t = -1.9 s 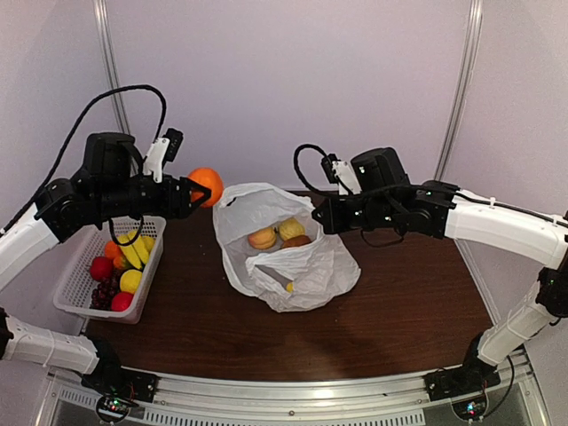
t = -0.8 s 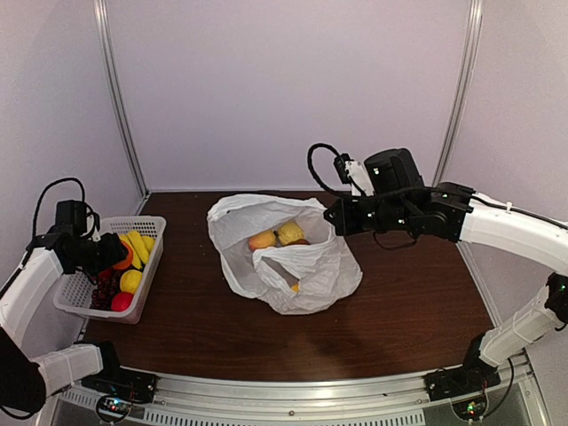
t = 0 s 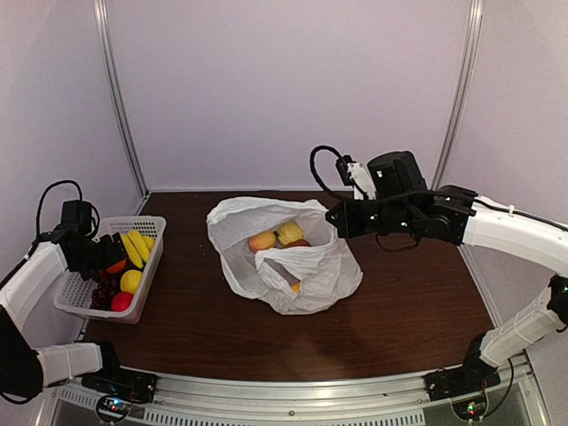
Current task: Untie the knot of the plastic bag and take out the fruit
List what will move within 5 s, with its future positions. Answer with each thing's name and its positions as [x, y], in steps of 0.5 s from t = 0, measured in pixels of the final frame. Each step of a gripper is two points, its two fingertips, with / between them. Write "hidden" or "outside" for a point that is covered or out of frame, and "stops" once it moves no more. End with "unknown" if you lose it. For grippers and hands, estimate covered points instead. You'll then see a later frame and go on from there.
white plastic bag: [283, 255] [283, 255] [284, 256] [284, 257] [284, 257] [284, 256] [283, 256] [278, 259] [274, 261] stops
robot's left gripper: [97, 267]/[125, 252] [96, 260]/[124, 245] [148, 218]/[170, 218] [201, 219]/[223, 231] [219, 225]/[224, 227] [221, 220]/[221, 220] [218, 213]/[218, 213] [212, 218]/[212, 218] [208, 221]/[208, 221] [193, 219]/[193, 219] [183, 219]/[196, 220]
robot's right gripper: [327, 217]/[328, 217] [328, 217]/[328, 217] [327, 219]/[327, 219] [327, 220]/[327, 220] [329, 221]/[329, 221] [322, 221]/[348, 216] [309, 234]/[348, 229] [302, 259]/[343, 257] [320, 280]/[332, 280] [336, 266]/[336, 266] [328, 271]/[328, 271]

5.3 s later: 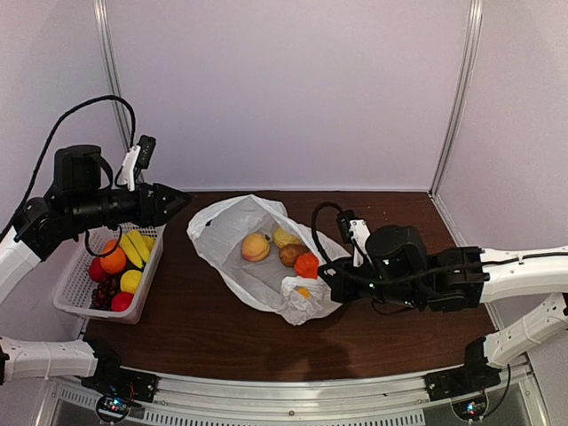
white plastic bag: [269, 258] [270, 258] [279, 263] [288, 269] [287, 273] [286, 275] [285, 274] [287, 273] [287, 274] [287, 274] [289, 265]
robot's left gripper: [176, 197]/[191, 199] [220, 210]/[232, 217] [256, 247]/[265, 252] [277, 276]/[285, 280] [285, 278]/[294, 282] [291, 288]/[303, 295] [285, 284]/[304, 299] [277, 277]/[296, 292] [263, 276]/[281, 289] [259, 276]/[277, 288] [264, 276]/[281, 288]
robot's right gripper: [320, 271]/[320, 271] [321, 264]/[321, 264] [336, 260]/[336, 260] [336, 292]/[336, 292] [334, 317]/[334, 317] [340, 299]/[340, 299] [348, 283]/[348, 283] [336, 258]/[362, 253] [304, 259]/[328, 243] [290, 273]/[304, 261] [304, 238]/[304, 238]

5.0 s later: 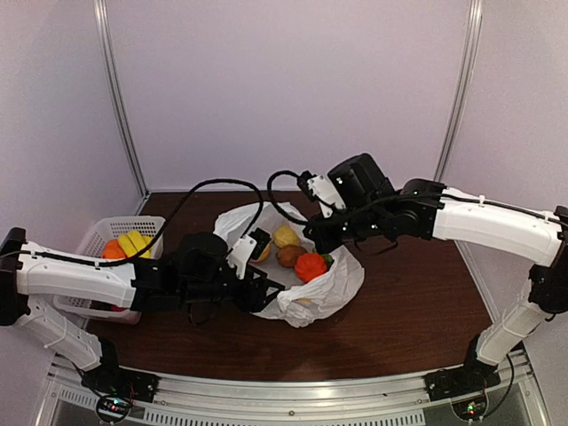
white plastic bag: [289, 264] [293, 268] [293, 271] [298, 272] [298, 271] [297, 269] [299, 268] [300, 267] [303, 267] stops
yellow pear: [286, 237] hidden hidden hidden hidden [287, 248] [288, 249] hidden hidden hidden hidden
robot's left gripper: [266, 276]/[283, 288] [286, 276]/[299, 285] [298, 285]/[313, 296] [300, 293]/[317, 306] [306, 295]/[316, 302] [297, 273]/[306, 279] [271, 255]/[282, 261] [297, 265]/[312, 274] [297, 262]/[318, 271] [305, 261]/[327, 270] [307, 262]/[324, 268]
robot's right gripper: [305, 234]/[305, 234] [306, 228]/[306, 228] [302, 227]/[302, 227] [299, 227]/[300, 227] [300, 232]/[301, 232] [315, 222]/[315, 222] [321, 225]/[321, 225] [320, 225]/[320, 225] [310, 227]/[310, 227] stops

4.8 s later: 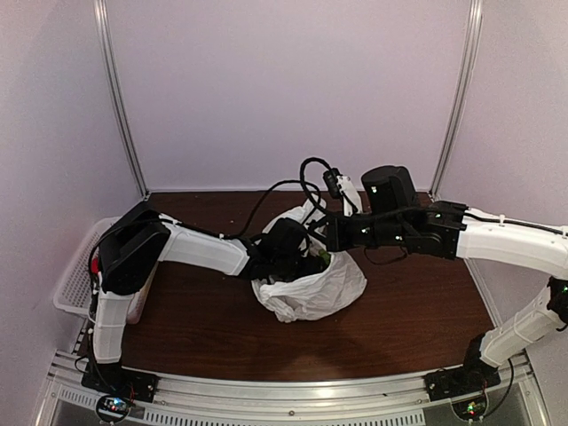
white plastic bag: [307, 264] [303, 262] [300, 256] [300, 256] [299, 255] [299, 255] [298, 255] [297, 255] [297, 255] [296, 255] [293, 260]
red-orange bell pepper: hidden hidden [285, 250] [255, 236] [210, 225] [162, 250] [114, 274] [112, 280] [110, 281] stops
robot's left gripper: [308, 262]/[325, 269] [298, 255]/[316, 261] [281, 244]/[299, 251] [258, 227]/[275, 233] [194, 191]/[210, 192] [131, 235]/[147, 229] [108, 266]/[124, 255] [104, 273]/[120, 261] [98, 277]/[124, 258] [87, 256]/[114, 238] [146, 244]/[168, 238]
robot's right gripper: [309, 231]/[309, 231] [315, 226]/[315, 226] [326, 222]/[326, 222] [331, 224]/[331, 224] [332, 228]/[333, 228] [333, 228]/[333, 228] [333, 228]/[333, 228] [336, 228]/[336, 228] [337, 226]/[338, 226] [338, 226]/[338, 226] [328, 236]/[328, 236]

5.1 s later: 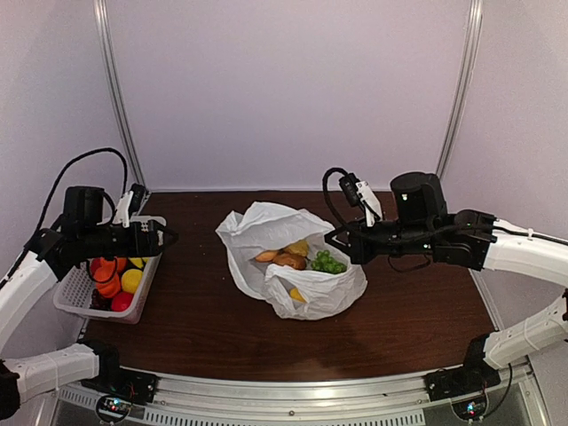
white plastic bag: [292, 261] [289, 265] [287, 269] [287, 269] [287, 259] [283, 265] [280, 270] [277, 274] stops
brown potato: [289, 263] [289, 266] [288, 268] [288, 268] [286, 278] [284, 286] [283, 288] [284, 288] [284, 288] [284, 288] hidden
peach: [268, 252] [266, 254] [264, 256] [266, 255] [264, 264] [260, 277] stops
yellow pear: [296, 248] [295, 253] [295, 256] [295, 252] [286, 252] [277, 257] stops
yellow-orange mango: [303, 292] [309, 292] [315, 291] [314, 291] [327, 290] [326, 287] hidden hidden hidden [316, 301] [315, 300]
green grapes: [328, 264] [326, 269] [324, 273] [324, 271] [314, 274] [314, 274] hidden hidden hidden hidden hidden
robot's left gripper: [156, 239]/[177, 236] [209, 218]/[229, 228] [234, 217]/[252, 232] [250, 232]/[250, 233] [244, 213]/[244, 213] [230, 241]/[230, 241] [226, 237]/[226, 237] [222, 238]/[222, 238] [220, 241]/[220, 241] [224, 242]/[224, 242] [228, 243]/[228, 243]
robot's right gripper: [326, 239]/[326, 239] [318, 256]/[318, 256] [311, 261]/[311, 261] [314, 252]/[314, 252] [324, 204]/[324, 204] [302, 197]/[322, 189] [272, 202]/[292, 193] [257, 277]/[273, 268] [294, 305]/[307, 297] [274, 286]/[293, 277] [269, 282]/[300, 273]

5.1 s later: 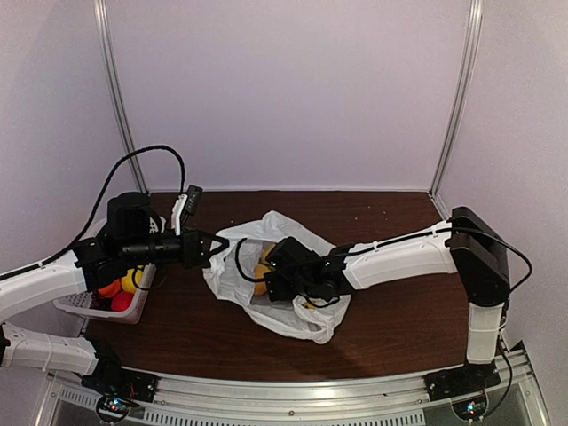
white plastic bag: [277, 277] [277, 278] [277, 276] [279, 274] [284, 273] [287, 280] stops
brown potato: hidden hidden hidden [275, 273] [269, 271] [292, 228] [298, 216] [282, 225] [276, 228] stops
yellow-orange mango: [314, 300] [314, 298] [314, 298] [317, 297] [320, 293] [324, 294] stops
robot's left gripper: [228, 243]/[228, 243] [229, 243]/[229, 243] [229, 243]/[229, 243] [227, 241]/[227, 241] [227, 235]/[227, 235] [202, 227]/[224, 225] [228, 196]/[241, 190] [262, 206]/[271, 197] [275, 216]/[281, 208] [274, 211]/[276, 206] [273, 211]/[275, 206]
robot's right gripper: [271, 282]/[302, 274] [270, 282]/[300, 276] [272, 281]/[295, 277] [267, 269]/[290, 264] [257, 270]/[276, 257] [266, 232]/[285, 215] [287, 212]/[310, 191] [259, 238]/[282, 210] [255, 233]/[279, 204] [254, 233]/[281, 203] [251, 241]/[289, 202]

